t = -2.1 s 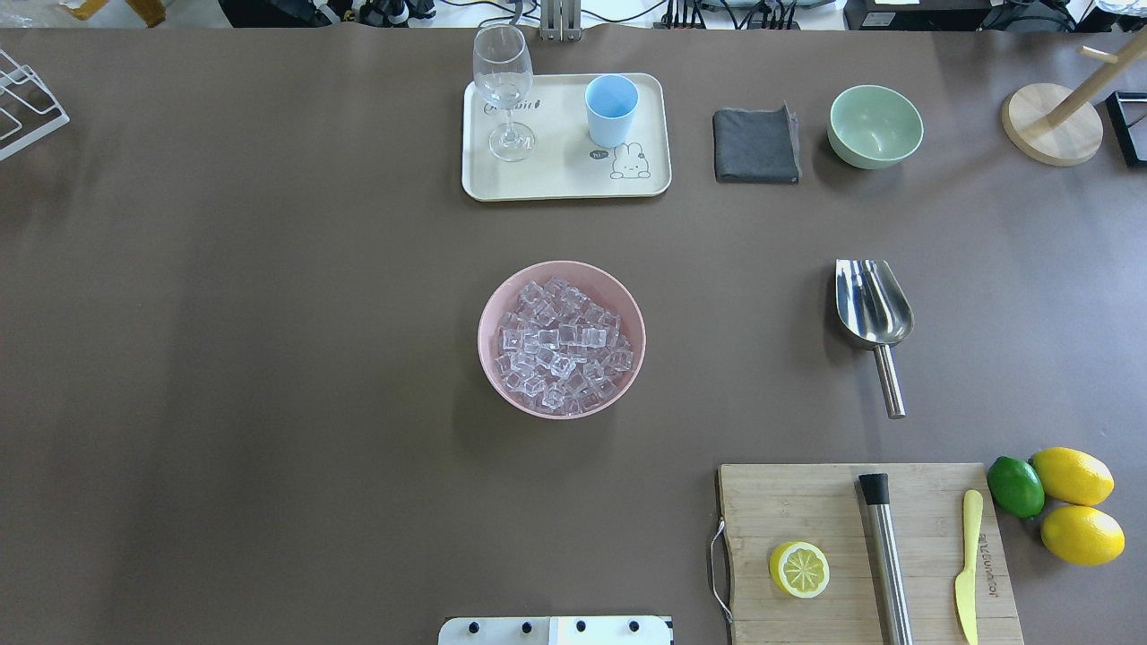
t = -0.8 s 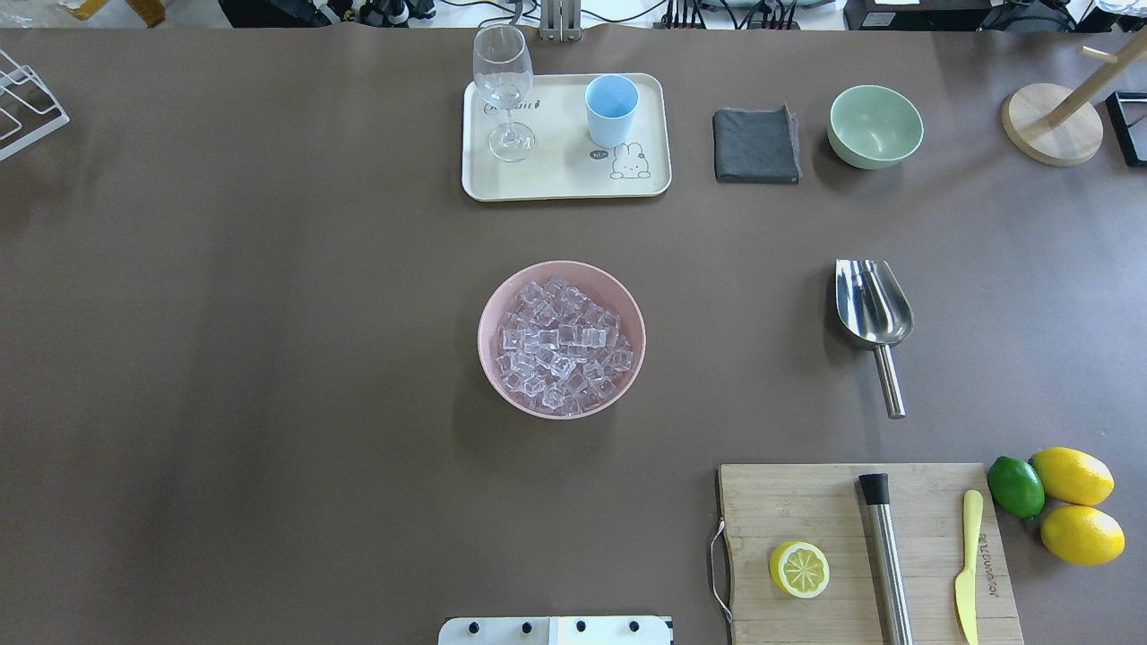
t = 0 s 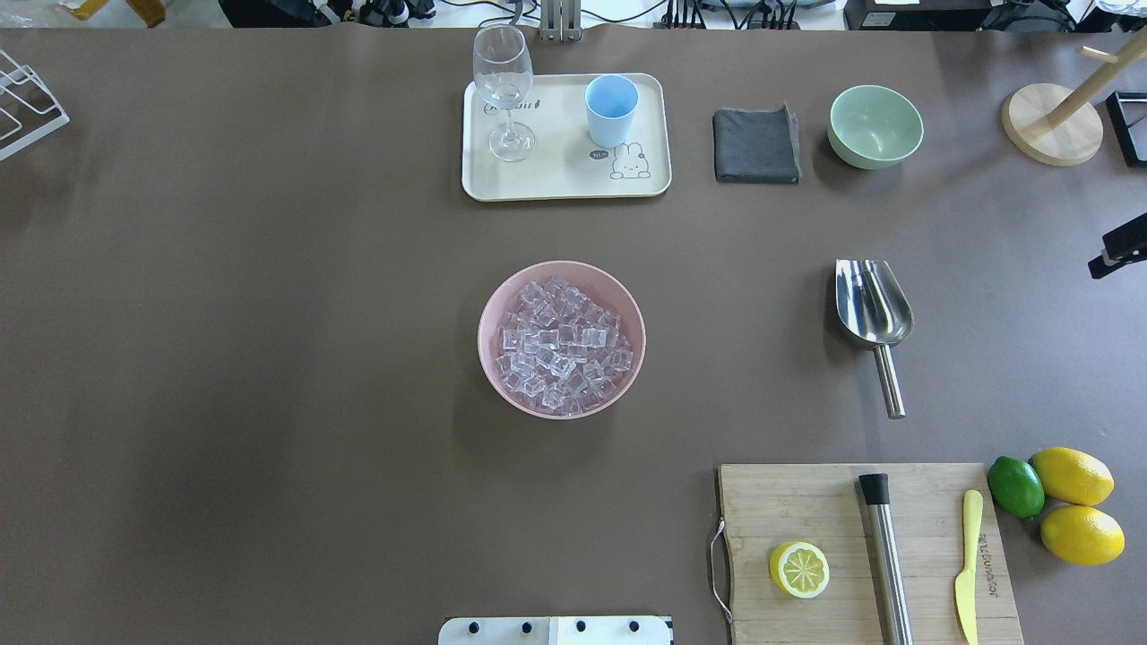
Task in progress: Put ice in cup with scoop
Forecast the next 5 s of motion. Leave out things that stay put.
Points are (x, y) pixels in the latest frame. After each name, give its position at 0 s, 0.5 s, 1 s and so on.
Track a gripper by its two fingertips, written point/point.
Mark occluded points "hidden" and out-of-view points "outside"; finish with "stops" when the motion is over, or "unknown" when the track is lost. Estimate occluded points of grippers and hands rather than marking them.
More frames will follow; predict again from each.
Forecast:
metal scoop: (875, 322) (875, 322) (875, 322) (875, 322) (875, 322) (876, 322) (887, 304) (916, 249) (926, 210) (868, 216) (833, 217)
robot's left gripper: outside outside (51, 241)/(104, 259) (200, 262)/(239, 300) (330, 319)/(356, 369) (387, 306)/(410, 359) (429, 299)/(446, 357) (451, 301)/(455, 364) (477, 326)/(477, 391) (486, 340)/(486, 405) (488, 338)/(490, 402)
robot's right gripper: (1096, 274)/outside (974, 298)/(1042, 311) (887, 338)/(954, 347) (858, 374)/(924, 378) (856, 386)/(918, 389) (870, 387)/(895, 388) (870, 388)/(885, 388) (940, 315)/(956, 311) (980, 266)/(991, 253) (950, 245)/(952, 229) (928, 229)/(925, 212)

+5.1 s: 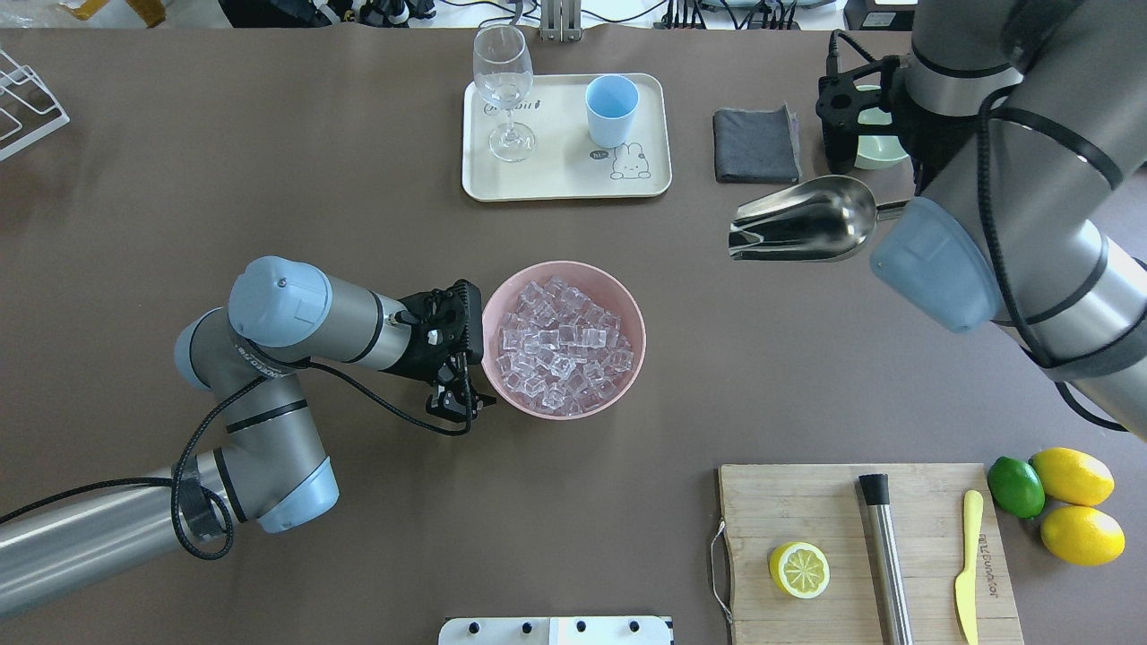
metal scoop: (828, 217) (741, 218) (696, 252) (680, 285) (671, 303) (660, 311) (648, 317) (634, 321) (618, 323) (601, 324) (596, 326)
small cluster of clear ice cubes: (568, 333) (568, 333) hidden hidden hidden hidden hidden hidden hidden (545, 324) (545, 324)
robot's right gripper: (919, 227)/(916, 211) (820, 217)/(815, 202) (765, 264)/(762, 248) (777, 295)/(774, 278) (770, 312)/(768, 295) (756, 314)/(755, 297) (741, 319)/(741, 303) (721, 329)/(722, 313) (703, 334)/(705, 318) (685, 335)/(687, 320) (678, 341)/(681, 326)

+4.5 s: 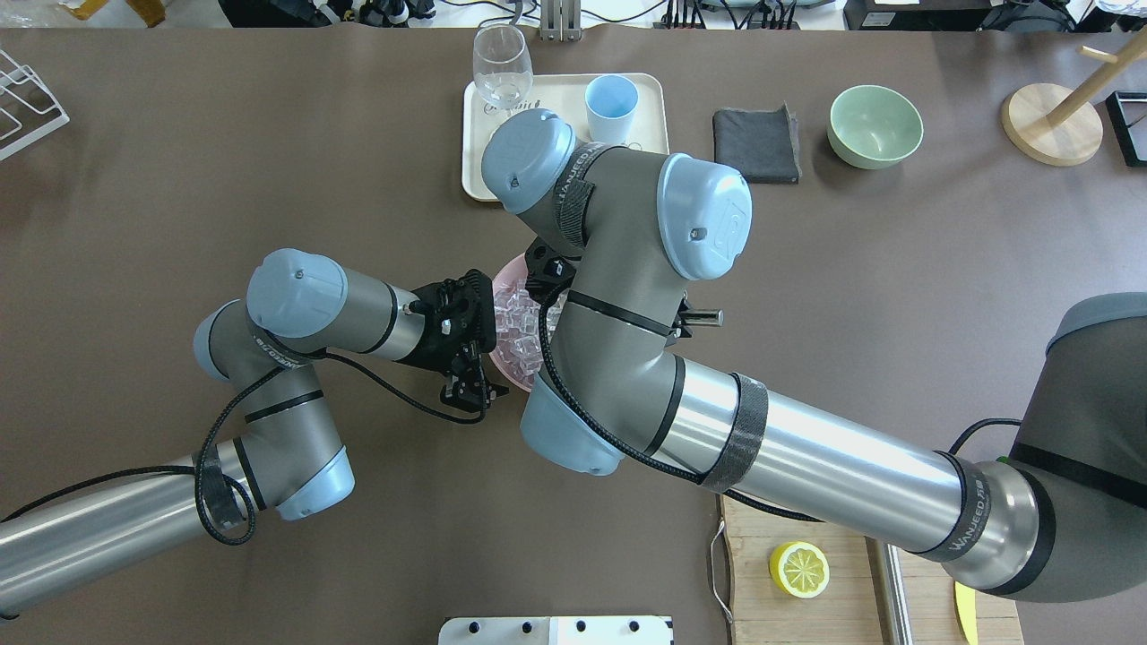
metal scoop: (600, 324) (595, 326) (600, 326) (602, 326) (596, 324) (589, 316) (607, 300) (657, 245) (709, 182) (759, 119) (763, 82)
small cluster of clear ice cubes: (545, 324) (545, 324) (550, 325) (550, 324) (540, 315) (532, 300) (557, 287) (647, 254) (703, 194) (749, 128) (751, 91)
robot's left gripper: (499, 330)/(503, 392) (498, 330)/(502, 392) (494, 323)/(500, 384) (493, 314)/(502, 374) (496, 313)/(504, 373) (496, 314)/(505, 373) (496, 313)/(504, 373) (467, 288)/(477, 347) (346, 240)/(363, 296) (184, 180)/(218, 225) outside/(4, 193)
robot's right gripper: (684, 335)/(686, 320) (678, 341)/(681, 326) (678, 343)/(681, 328) (684, 345)/(687, 330) (675, 348)/(679, 333) (665, 350)/(669, 334) (678, 344)/(682, 328) (729, 302)/(734, 287) (808, 224)/(815, 212) (851, 177)/(862, 169) (804, 145)/(816, 138)

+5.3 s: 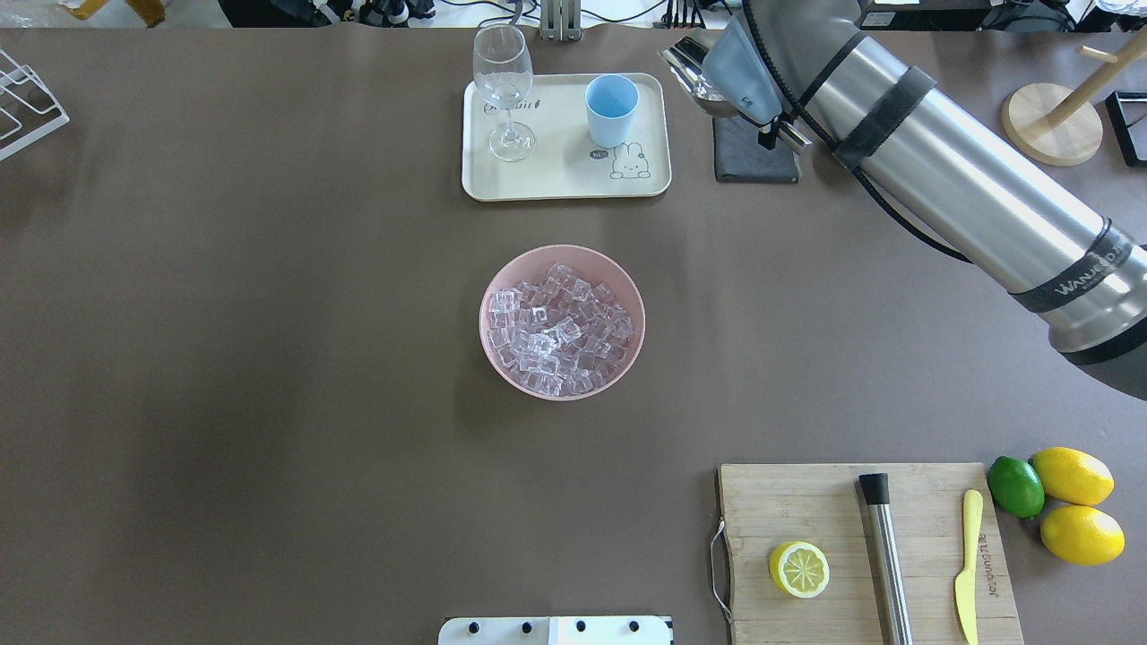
metal scoop: (720, 84) (697, 94) (687, 103) (681, 110) (676, 116) (674, 115) (680, 107) (703, 93) (754, 83) (856, 140) (892, 201)
small cluster of clear ice cubes: (710, 97) hidden (672, 103) (659, 108) (651, 113) (635, 108) (622, 104) hidden hidden hidden hidden
robot's right gripper: (766, 149)/(779, 142) (743, 155)/(756, 148) (730, 155)/(744, 148) (726, 158)/(740, 151) (723, 162)/(736, 154) (721, 153)/(735, 145) (737, 139)/(750, 130) (743, 129)/(756, 120) (790, 142)/(805, 134) (895, 221)/(912, 215) (961, 293)/(978, 289)

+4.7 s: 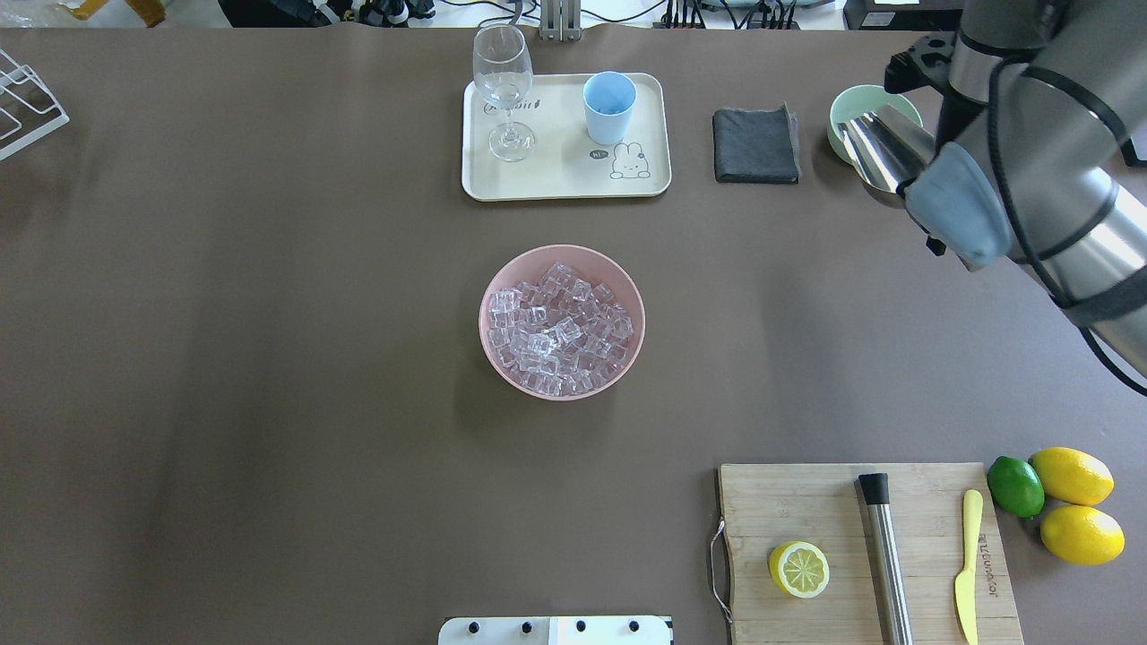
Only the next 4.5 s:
metal scoop: (896, 167) (889, 218) (883, 270) (878, 307) (878, 314) stops
robot's right gripper: (934, 254)/(952, 248) (954, 310)/(971, 306) (893, 361)/(908, 359) (887, 380)/(902, 379) (884, 388)/(900, 388) (869, 388)/(915, 387) (889, 319)/(960, 322) (1069, 194)/outside outside outside

